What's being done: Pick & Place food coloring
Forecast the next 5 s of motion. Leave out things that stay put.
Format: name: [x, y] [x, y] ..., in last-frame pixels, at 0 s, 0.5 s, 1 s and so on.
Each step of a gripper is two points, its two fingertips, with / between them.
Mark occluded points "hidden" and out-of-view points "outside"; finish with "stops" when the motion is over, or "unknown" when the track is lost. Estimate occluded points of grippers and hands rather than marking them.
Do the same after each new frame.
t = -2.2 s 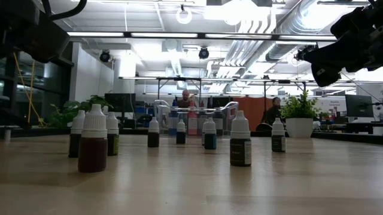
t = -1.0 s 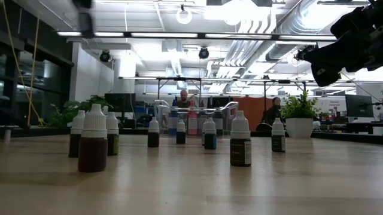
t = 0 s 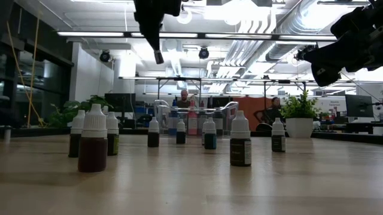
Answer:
small dark food coloring bottle: [157, 54] [164, 77] [171, 99] [173, 112] [172, 118] [171, 124] [170, 127] stops
robot's left gripper: [158, 52]/[158, 51] [171, 74]/[171, 74] [174, 96]/[174, 96] [172, 108]/[174, 109] [173, 116]/[175, 116] [171, 120]/[173, 120] [168, 120]/[171, 121] [167, 119]/[170, 120] [187, 80]/[190, 80] [187, 54]/[187, 52] [174, 46]/[174, 38]

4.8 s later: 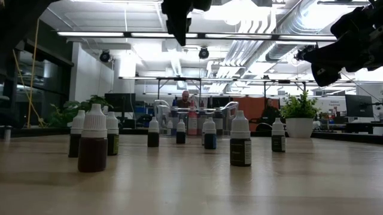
robot's left gripper: [183, 46]/[182, 42] [148, 52]/[145, 39] [98, 95]/[83, 86] [106, 117]/[87, 114] [116, 124]/[95, 122] [116, 128]/[97, 127] [114, 128]/[100, 127] [113, 129]/[100, 128] [113, 129]/[101, 128] [109, 128]/[106, 128] [119, 105]/[116, 104]

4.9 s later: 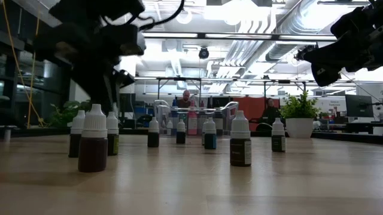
yellow-green food coloring bottle: [111, 121] [132, 61] [147, 23] [182, 28] [196, 55] [194, 93] [186, 110] [182, 118] [179, 125] [177, 127] [177, 128]
robot's left gripper: [115, 114]/[112, 113] [136, 57]/[133, 55] [152, 19]/[149, 17] [186, 25]/[186, 23] [197, 54]/[199, 53] [193, 91]/[195, 91] [185, 106]/[187, 106] [182, 118]/[185, 118] [180, 120]/[182, 120] [178, 121]/[182, 122] [177, 122]/[183, 123]

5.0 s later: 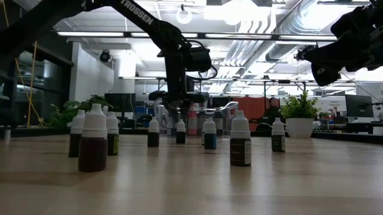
robot's left gripper: [177, 122]/[183, 123] [183, 113]/[189, 114] [187, 76]/[193, 76] [164, 49]/[167, 48] [136, 41]/[137, 38] [116, 54]/[113, 49] [92, 76]/[79, 69] [87, 78]/[70, 72] [91, 98]/[70, 93] [97, 103]/[59, 92] [100, 116]/[71, 107]

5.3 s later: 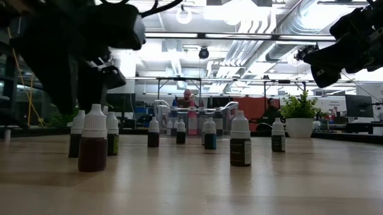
dark green food coloring bottle: [78, 134] [78, 134] [78, 134] [78, 134] [78, 134] [78, 134] [81, 133] [81, 123] [79, 90] [115, 52] [165, 43]
robot's left gripper: [93, 125]/[67, 115] [97, 127]/[77, 119] [86, 125]/[73, 120] [88, 126]/[76, 121] [87, 129]/[75, 124] [87, 129]/[75, 124] [85, 131]/[79, 129] [84, 125]/[80, 124] [80, 90]/[76, 87] [119, 51]/[118, 48] [168, 41]/[169, 39]

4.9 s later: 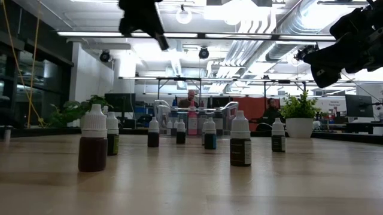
dark green food coloring bottle: [160, 39] [183, 61] [185, 80] [187, 100] [187, 112] [186, 117] [186, 122] [187, 126] stops
robot's left gripper: [162, 38]/[163, 36] [183, 61]/[185, 60] [185, 90]/[187, 90] [187, 103]/[189, 103] [187, 111]/[189, 111] [186, 117]/[188, 117] [183, 121]/[185, 121] [183, 120]/[185, 121] [183, 120]/[185, 121] [181, 120]/[187, 121] [183, 120]/[190, 120]

